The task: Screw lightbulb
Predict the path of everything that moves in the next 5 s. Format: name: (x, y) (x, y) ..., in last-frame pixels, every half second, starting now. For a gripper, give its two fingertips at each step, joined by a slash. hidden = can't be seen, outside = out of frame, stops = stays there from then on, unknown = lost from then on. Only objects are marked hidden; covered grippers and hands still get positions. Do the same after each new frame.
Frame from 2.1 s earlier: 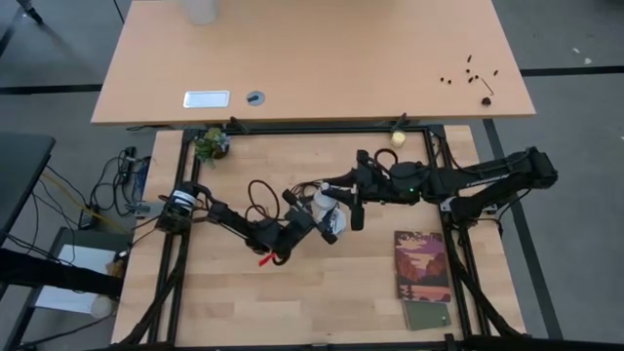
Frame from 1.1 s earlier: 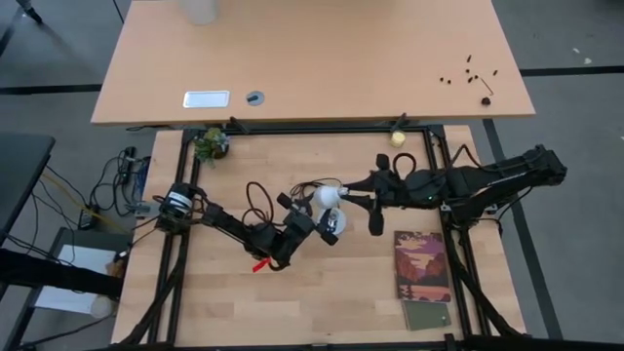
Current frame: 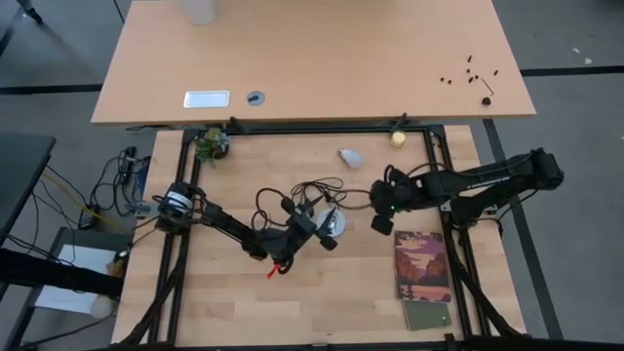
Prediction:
white lightbulb: (350, 158) (357, 150) (356, 141) (355, 136) (355, 136) (354, 136) (352, 139) (350, 142) (348, 145) (344, 147) (341, 147)
robot's left gripper: (323, 196)/(335, 206) (346, 216)/(351, 230) (353, 221)/(355, 235) (349, 226)/(350, 240) (346, 208)/(349, 220) (345, 200)/(348, 212) (343, 190)/(347, 202) (323, 181)/(329, 193) (320, 187)/(326, 200) (320, 187)/(326, 200) (316, 182)/(323, 194)
robot's right gripper: (371, 205)/(373, 199) (354, 176)/(360, 164) (354, 156)/(361, 140) (356, 149)/(361, 133) (357, 140)/(362, 124) (352, 137)/(357, 124) (352, 156)/(355, 143) (344, 153)/(349, 140) (351, 160)/(357, 148) (350, 159)/(357, 147) (340, 161)/(350, 149)

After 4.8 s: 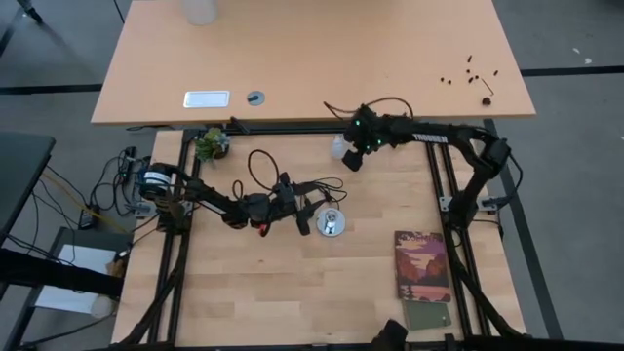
white lightbulb: (340, 147) (343, 146) (349, 145) (350, 144) (348, 144) (347, 143) (347, 150) (348, 169) (340, 192) (337, 196) (336, 197)
robot's right gripper: (345, 159)/(353, 147) (339, 153)/(352, 142) (343, 145)/(360, 134) (342, 147)/(359, 136) (340, 149)/(356, 139) (340, 149)/(351, 140) (342, 152)/(353, 143) (345, 180)/(352, 169) (339, 202)/(343, 191) (336, 203)/(340, 193) (336, 207)/(340, 195)

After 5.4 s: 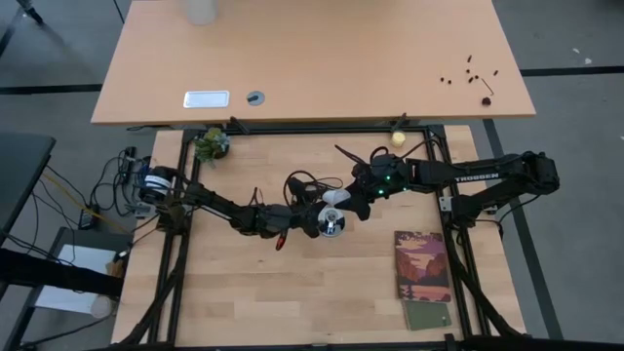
white lightbulb: (335, 197) (336, 199) (337, 201) (340, 207) (343, 216) (346, 218) (347, 220) (347, 218) stops
robot's left gripper: (327, 190)/(329, 198) (327, 191)/(330, 199) (327, 193)/(331, 201) (334, 205)/(337, 214) (340, 214)/(341, 223) (343, 222)/(343, 229) stops
robot's right gripper: (335, 206)/(339, 194) (335, 206)/(338, 190) (343, 204)/(343, 182) (355, 215)/(349, 188) (361, 226)/(348, 205) (359, 227)/(344, 208) (357, 233)/(342, 215) (351, 231)/(339, 217) (349, 231)/(339, 217) (348, 231)/(337, 216) (356, 232)/(342, 212)

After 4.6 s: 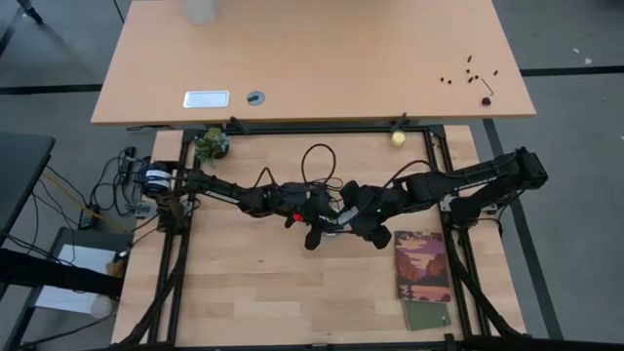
white lightbulb: (346, 216) (350, 214) (350, 215) (350, 214) (356, 213) (353, 211) (350, 210) (331, 208) stops
robot's left gripper: (344, 220)/(343, 228) (345, 219)/(344, 227) (345, 219)/(345, 226) (346, 213)/(345, 226) (335, 218)/(336, 234) (320, 217)/(325, 231) (316, 216)/(322, 229) (323, 211)/(330, 224) (332, 210)/(338, 223) (333, 207)/(339, 217) (334, 208)/(339, 217)
robot's right gripper: (349, 232)/(337, 214) (356, 232)/(342, 212) (352, 229)/(342, 214) (351, 229)/(341, 214) (357, 229)/(349, 212) (353, 219)/(351, 201) (348, 223)/(347, 206) (337, 219)/(337, 203) stops

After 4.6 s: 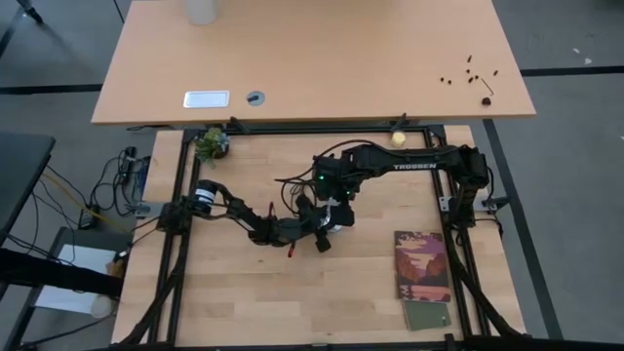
robot's right gripper: (333, 216)/(333, 201) (333, 216)/(334, 201) (332, 219)/(334, 204) (327, 222)/(329, 206) (330, 220)/(333, 205) (328, 218)/(335, 204) (322, 214)/(335, 204) (320, 213)/(333, 201) (320, 218)/(334, 201) (325, 222)/(331, 200) (335, 226)/(323, 203)

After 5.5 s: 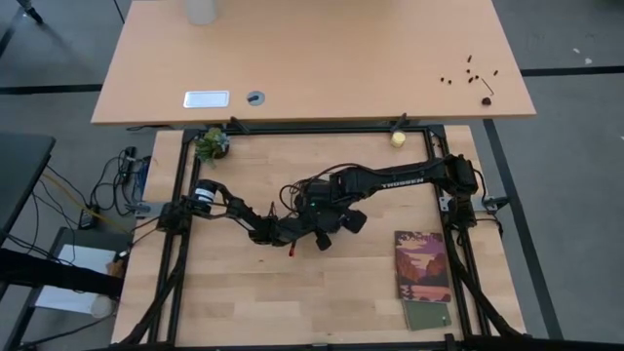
robot's right gripper: (339, 223)/(319, 208) (339, 217)/(317, 209) (337, 217)/(319, 210) (336, 217)/(322, 208) (334, 225)/(326, 210) (330, 225)/(332, 209) (329, 222)/(338, 208) (324, 214)/(336, 202) (325, 213)/(336, 199) (325, 216)/(334, 195) (333, 222)/(330, 198)

